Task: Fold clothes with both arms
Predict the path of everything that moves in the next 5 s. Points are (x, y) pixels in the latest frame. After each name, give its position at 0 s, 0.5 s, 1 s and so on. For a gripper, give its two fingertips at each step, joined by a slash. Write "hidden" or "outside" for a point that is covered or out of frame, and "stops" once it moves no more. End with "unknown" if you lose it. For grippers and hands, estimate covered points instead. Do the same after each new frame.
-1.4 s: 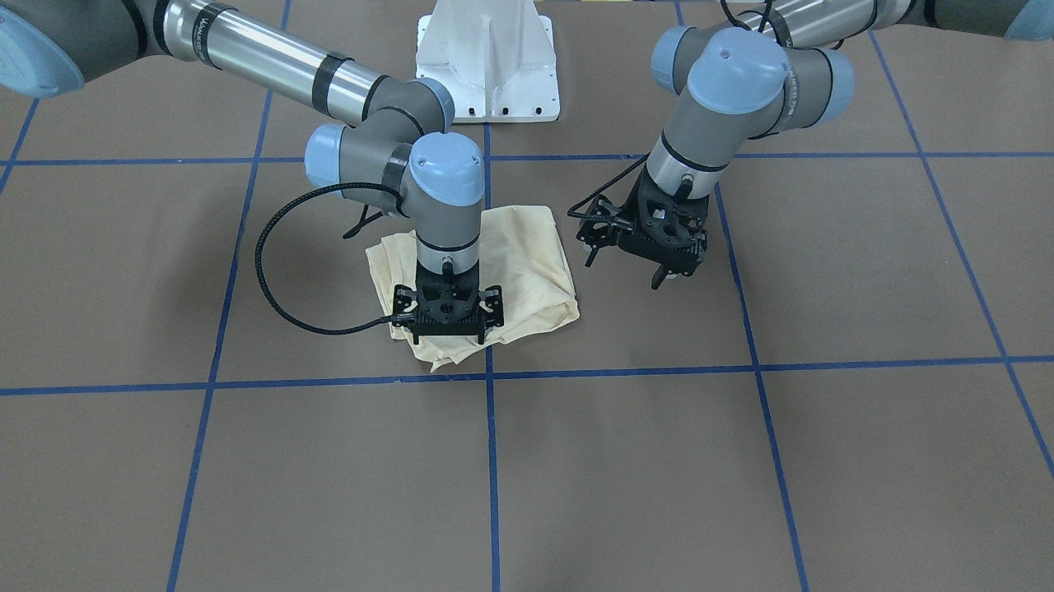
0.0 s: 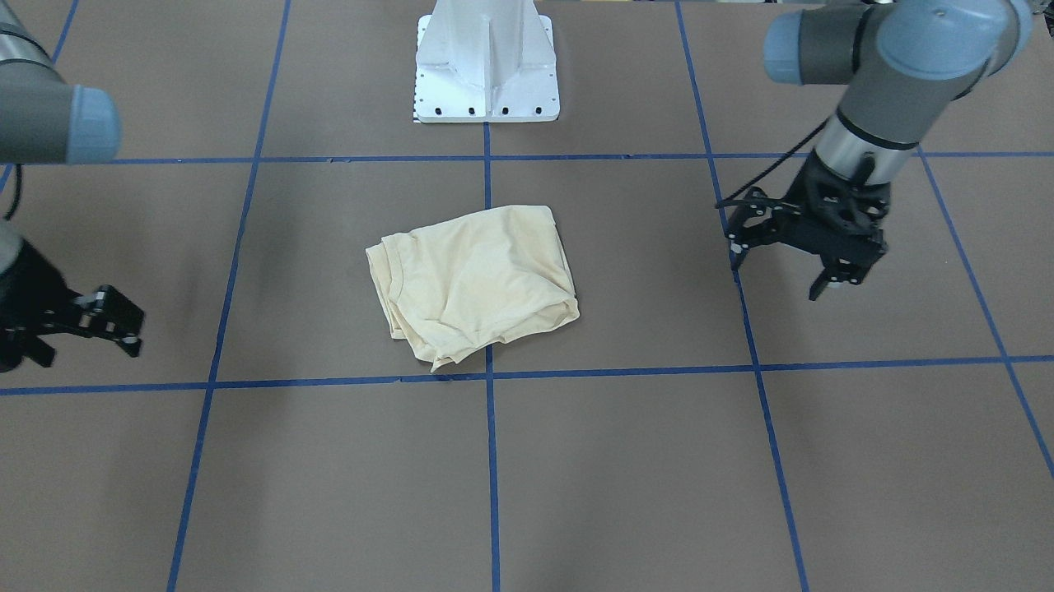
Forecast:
robot's left gripper: (800, 295)/(731, 268) (1010, 294)/(926, 264) outside/(1039, 230) outside outside outside outside stops
robot's right gripper: (139, 351)/(59, 360) outside outside outside outside stops

